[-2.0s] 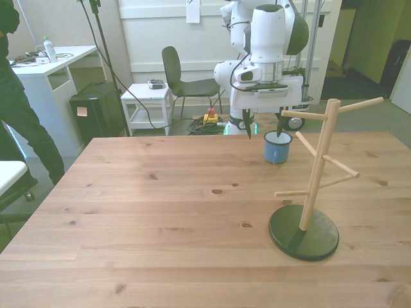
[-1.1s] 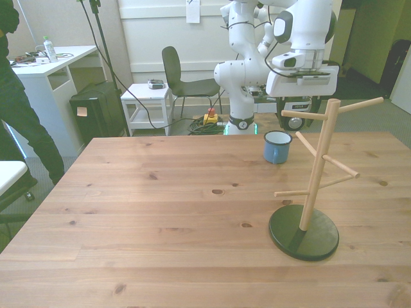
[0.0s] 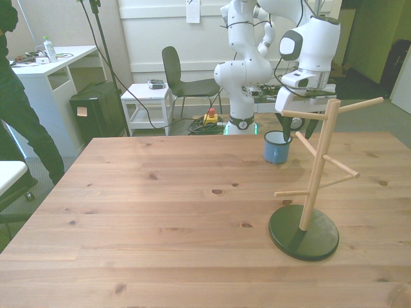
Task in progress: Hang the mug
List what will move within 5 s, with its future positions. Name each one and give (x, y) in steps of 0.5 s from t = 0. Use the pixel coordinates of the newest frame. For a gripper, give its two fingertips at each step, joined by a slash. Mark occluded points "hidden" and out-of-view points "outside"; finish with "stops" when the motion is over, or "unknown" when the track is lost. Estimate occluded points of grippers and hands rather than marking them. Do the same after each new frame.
blue mug: (277, 148) (279, 148) (280, 148) (280, 148) (283, 147) (280, 141) (277, 136) (264, 113) (256, 99) (260, 92) (262, 91)
robot gripper: (286, 142)/(306, 139) (288, 146)/(307, 142) (287, 148)/(305, 142) (288, 148)/(301, 144) (290, 146)/(296, 144) (287, 140)/(293, 138) (285, 133)/(290, 132) (275, 109)/(280, 109) (268, 94)/(274, 94) (274, 87)/(279, 89) (277, 86)/(283, 87)

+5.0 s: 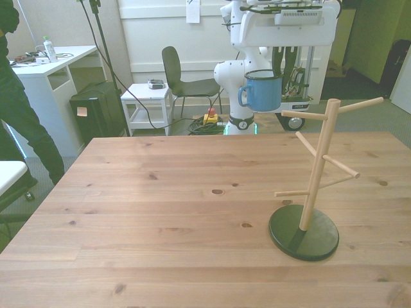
blue mug: (262, 91) (270, 96) (279, 101) (287, 106) (297, 112) (307, 117) (316, 123) (317, 126) (318, 133) (314, 135) (288, 161)
robot gripper: (277, 86)/(283, 87) (285, 91)/(291, 93) (294, 97)/(300, 98) (303, 103)/(308, 104) (313, 109)/(319, 110) (323, 116)/(329, 117) (331, 121)/(337, 123) (332, 125)/(338, 127) (332, 132)/(338, 133) (328, 135)/(335, 136) (320, 136)/(336, 137)

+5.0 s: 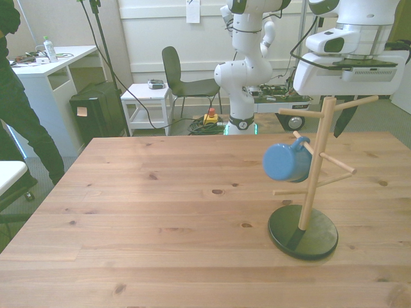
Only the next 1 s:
blue mug: (288, 161) (295, 164) (302, 167)
robot gripper: (320, 136)/(336, 137) (311, 124)/(338, 124) (302, 112)/(340, 111)

